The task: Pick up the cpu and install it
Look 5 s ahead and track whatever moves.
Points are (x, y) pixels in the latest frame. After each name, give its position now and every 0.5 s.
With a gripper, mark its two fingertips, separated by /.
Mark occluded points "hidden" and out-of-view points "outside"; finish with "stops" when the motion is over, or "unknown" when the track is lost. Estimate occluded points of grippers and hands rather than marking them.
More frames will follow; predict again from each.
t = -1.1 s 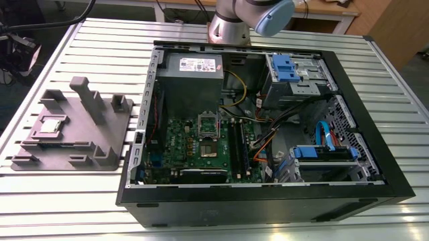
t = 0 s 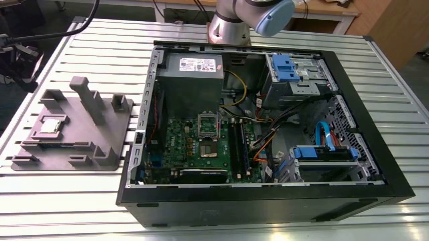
gripper: (34, 95)/(34, 95) (35, 97)/(35, 97) (35, 98)/(34, 98) (35, 99)/(34, 99) (35, 99)/(34, 99) (33, 100)/(33, 100) (32, 101)/(32, 101) (33, 103)/(33, 103) (34, 106)/(34, 106) stops

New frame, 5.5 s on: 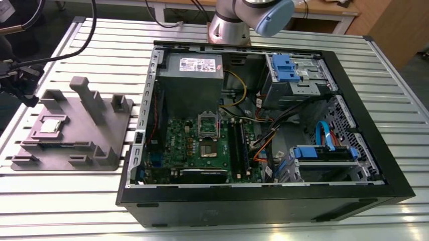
gripper: (35, 109)/(35, 109) (37, 111)/(37, 111) (37, 112)/(37, 112) (37, 112)/(37, 112) (38, 113)/(38, 113) (39, 115)/(39, 115) (39, 115)/(39, 115) (40, 115)/(39, 115) (41, 117)/(41, 117) stops

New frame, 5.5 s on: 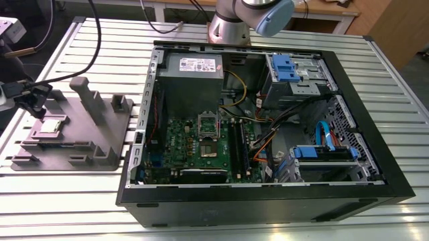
gripper: (43, 121)/(43, 121) (43, 121)/(43, 121) (44, 122)/(44, 122) (44, 122)/(44, 122) (44, 123)/(44, 123) (45, 123)/(45, 123) (46, 124)/(46, 124) (47, 125)/(47, 125) (48, 126)/(48, 126) stops

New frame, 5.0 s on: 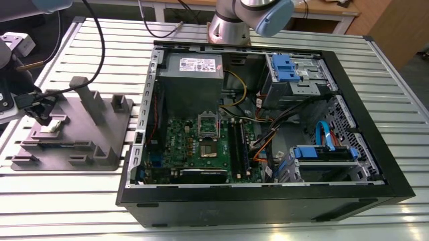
gripper: (49, 128)/(49, 128) (50, 128)/(50, 128) (50, 128)/(50, 128) (50, 128)/(50, 128) (51, 128)/(49, 128) (55, 128)/(44, 128) (59, 128)/(40, 127) (61, 128)/(37, 127) (63, 128)/(39, 128) stops

